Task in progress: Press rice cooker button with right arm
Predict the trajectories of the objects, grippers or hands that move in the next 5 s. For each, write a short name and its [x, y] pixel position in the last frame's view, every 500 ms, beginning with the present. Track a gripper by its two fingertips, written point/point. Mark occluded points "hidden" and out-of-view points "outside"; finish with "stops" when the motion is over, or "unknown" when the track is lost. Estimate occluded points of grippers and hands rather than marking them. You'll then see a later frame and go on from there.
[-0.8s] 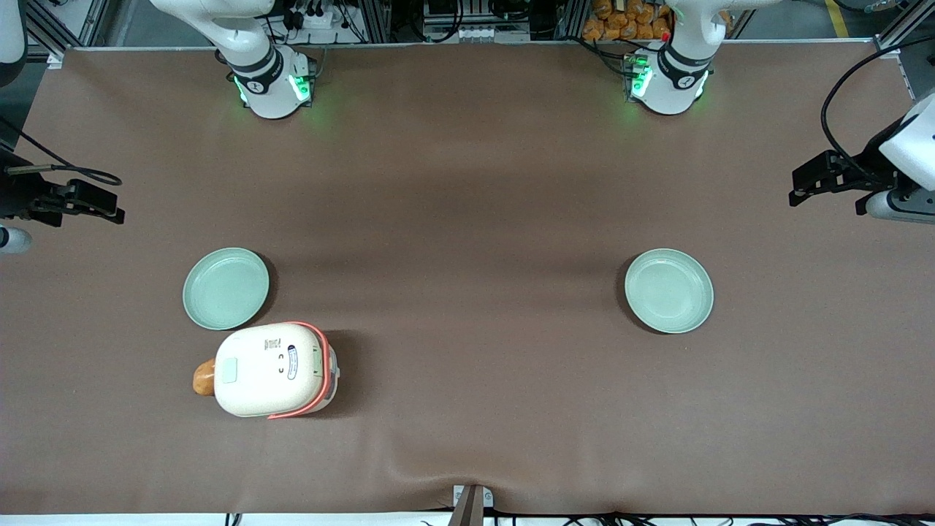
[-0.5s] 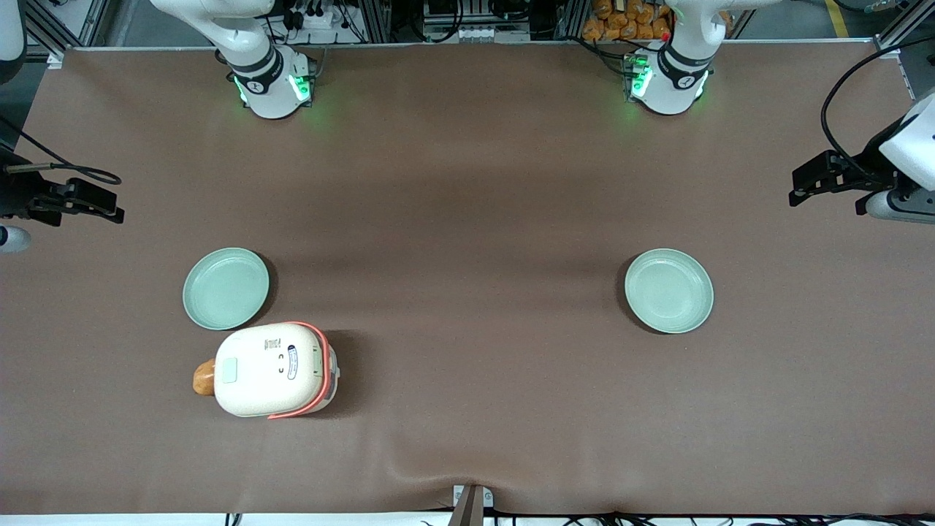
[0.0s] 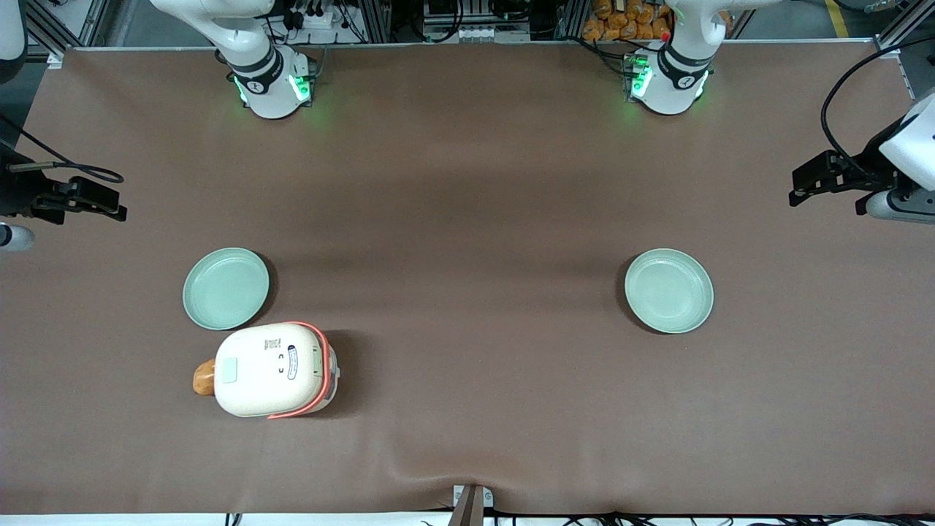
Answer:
gripper: [68, 219]/[124, 216] [94, 221]/[150, 215] [145, 275]/[199, 265] [191, 331]/[229, 323] [230, 360]/[231, 360] [229, 372]/[229, 372] [227, 373]/[227, 373] [229, 373]/[229, 373] [231, 373]/[231, 373] [226, 369]/[228, 368] [185, 334]/[214, 326]

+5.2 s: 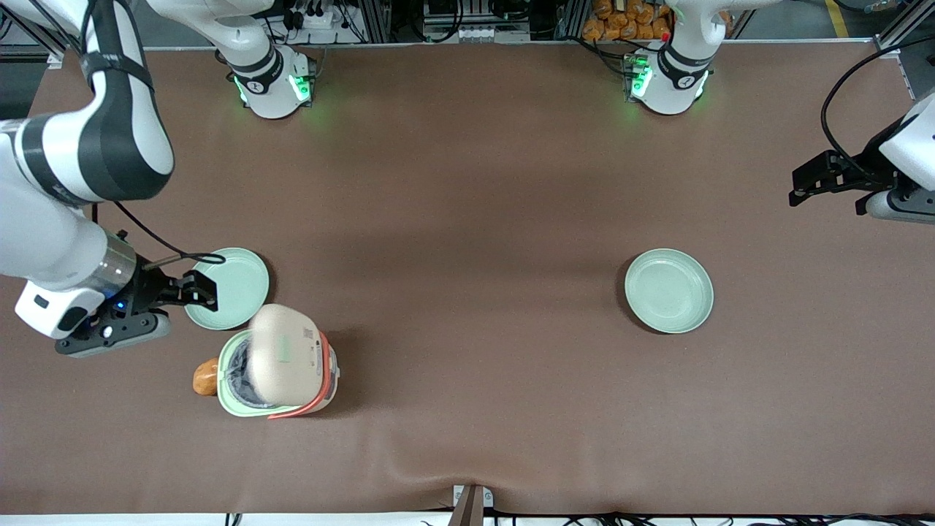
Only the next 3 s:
gripper: [169, 316]/[214, 304] [133, 251]/[186, 236] [83, 208]/[137, 198] [80, 243]/[134, 236] [60, 236]/[118, 230] [69, 224]/[124, 218] [69, 223]/[124, 217]

